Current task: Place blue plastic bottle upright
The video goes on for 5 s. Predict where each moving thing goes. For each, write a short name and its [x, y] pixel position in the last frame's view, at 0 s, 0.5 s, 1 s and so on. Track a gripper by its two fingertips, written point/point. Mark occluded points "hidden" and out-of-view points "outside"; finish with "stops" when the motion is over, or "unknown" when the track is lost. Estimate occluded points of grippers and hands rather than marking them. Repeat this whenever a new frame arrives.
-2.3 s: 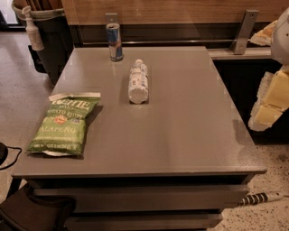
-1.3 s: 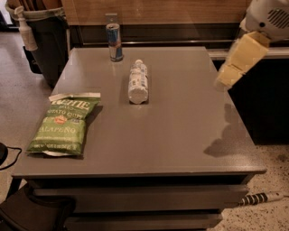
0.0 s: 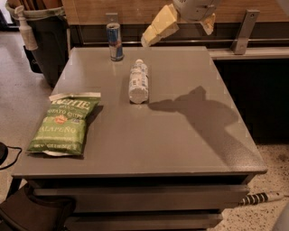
robot gripper: [144, 44]/[210, 33] [143, 43]/[209, 34] [136, 41]/[201, 35] [128, 41]/[191, 37] [123, 46]/[184, 42] [120, 53]/[179, 49] [116, 60]/[175, 58] [112, 68]/[170, 66] [110, 78]/[168, 78] [118, 85]/[159, 84] [126, 88]/[151, 86]

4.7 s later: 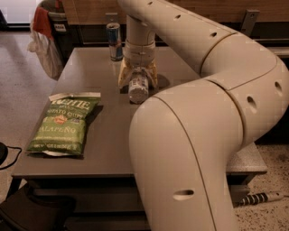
clear plastic water bottle: [139, 83] [139, 82] [138, 82] [140, 79] [146, 69] [151, 48] [157, 26] [157, 24] [156, 26] [155, 29] [152, 30]
robot gripper: [121, 87]/[156, 86] [126, 88]/[151, 86] [126, 88]/[150, 86] [128, 84]/[152, 82] [134, 71]/[158, 70] [139, 53]/[159, 48] [144, 35]/[159, 26] [145, 33]/[157, 22] [145, 37]/[155, 25] [145, 40]/[153, 27] [142, 43]/[149, 29]

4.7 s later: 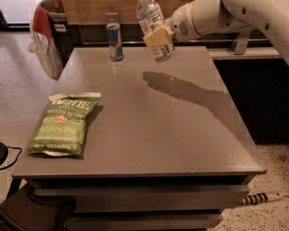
clear plastic water bottle: [155, 30] [150, 31] [145, 32] [142, 35] [143, 43] [142, 51] [140, 57] [139, 60] stops
robot gripper: [145, 42]/[152, 28] [140, 43]/[148, 29] [136, 45]/[143, 30] [132, 48]/[140, 33] [133, 56]/[141, 42] [132, 64]/[141, 49] [130, 69]/[139, 54] [129, 72]/[138, 58] stops

